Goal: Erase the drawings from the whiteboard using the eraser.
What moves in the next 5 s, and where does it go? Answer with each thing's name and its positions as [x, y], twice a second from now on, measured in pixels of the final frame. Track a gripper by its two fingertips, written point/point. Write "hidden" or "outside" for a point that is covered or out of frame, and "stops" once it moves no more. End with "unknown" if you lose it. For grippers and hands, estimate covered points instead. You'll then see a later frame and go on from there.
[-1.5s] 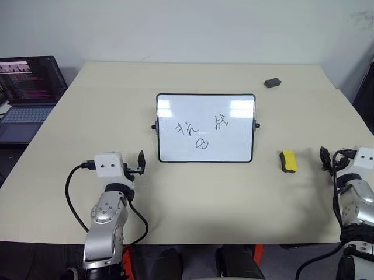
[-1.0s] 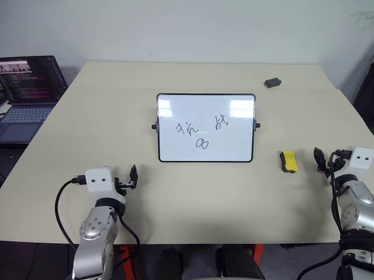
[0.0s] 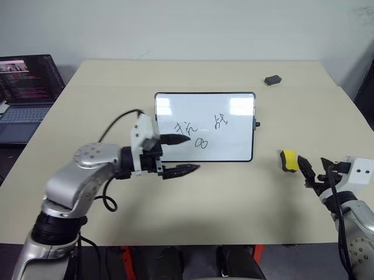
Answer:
yellow and black eraser: [289, 162] [289, 162] [289, 162] [290, 161] [292, 161] [278, 163] [247, 166] [251, 119] [240, 102] [219, 124] [225, 105]
left gripper: [200, 166]/[191, 139] [210, 173]/[204, 144] [219, 179]/[217, 150] [223, 182]/[222, 152] [224, 183]/[221, 153] [207, 169]/[196, 145] [181, 149]/[162, 131] [182, 149]/[163, 132] [191, 138]/[172, 120] [190, 141]/[171, 123] [184, 145]/[166, 128]
right gripper: [299, 155]/[321, 157] [290, 154]/[314, 153] [282, 153]/[306, 149] [280, 152]/[301, 148] [282, 152]/[297, 149] [268, 156]/[281, 152] [236, 162]/[247, 155] [238, 114]/[251, 108] [229, 96]/[242, 91] [209, 121]/[219, 114] [215, 101]/[227, 96]

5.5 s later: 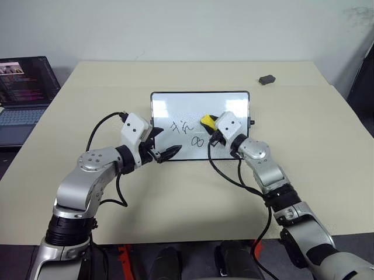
yellow and black eraser: [210, 124] [235, 104] [215, 136] [232, 124] [234, 164] [219, 131] [200, 155] [214, 134] [213, 138] [214, 134] [208, 152]
left gripper: [182, 145]/[164, 129] [183, 145]/[165, 129] [185, 146]/[167, 129] [180, 148]/[162, 133] [166, 159]/[146, 145] [160, 164]/[140, 152] [164, 159]/[144, 145] [165, 160]/[145, 145] [165, 161]/[146, 146] stops
right gripper: [200, 121]/[210, 115] [225, 99]/[236, 94] [206, 133]/[214, 127] [221, 119]/[232, 114] [220, 162]/[230, 154] [208, 128]/[216, 120] [191, 156]/[196, 147] [205, 133]/[212, 125] [204, 137]/[211, 129] [205, 134]/[212, 125] [200, 153]/[205, 144]

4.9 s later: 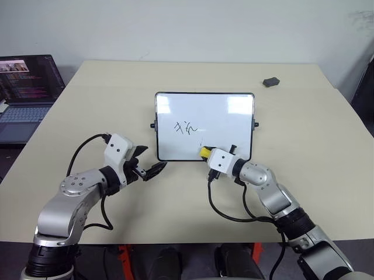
yellow and black eraser: [208, 154] [210, 142] [209, 146] [238, 156] [239, 167] [215, 162] [190, 156] [192, 124] [187, 132] [182, 142] [179, 133]
left gripper: [167, 162]/[148, 147] [167, 162]/[148, 147] [169, 160]/[150, 145] [164, 156]/[143, 145] [163, 140]/[141, 128] [161, 141]/[139, 129] [160, 142]/[137, 130] [159, 144]/[136, 132] [158, 145]/[135, 133] stops
right gripper: [200, 155]/[205, 146] [201, 142]/[207, 134] [200, 146]/[206, 137] [224, 153]/[235, 146] [225, 165]/[234, 157] [202, 161]/[209, 152] [180, 156]/[185, 147] [183, 123]/[189, 115] [179, 132]/[185, 124] [173, 144]/[177, 135] [171, 135]/[175, 126]

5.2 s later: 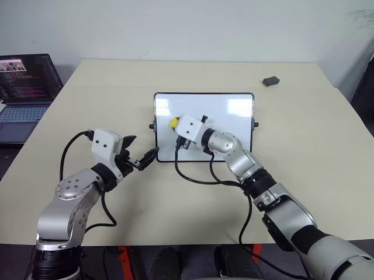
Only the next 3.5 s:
yellow and black eraser: [178, 124] [185, 114] [204, 123] [226, 139] [258, 155] [283, 159] [289, 159] [289, 159]
left gripper: [159, 147]/[137, 136] [160, 148]/[137, 136] [172, 150]/[152, 135] [188, 153]/[171, 133] [213, 165]/[202, 140] [235, 181]/[229, 150] [237, 182]/[230, 152] [217, 163]/[203, 141]
right gripper: [171, 126]/[176, 117] [178, 115]/[183, 107] [195, 122]/[202, 114] [214, 137]/[224, 129] [248, 151]/[260, 147] [275, 153]/[289, 151] [278, 151]/[297, 148] [271, 145]/[297, 142]

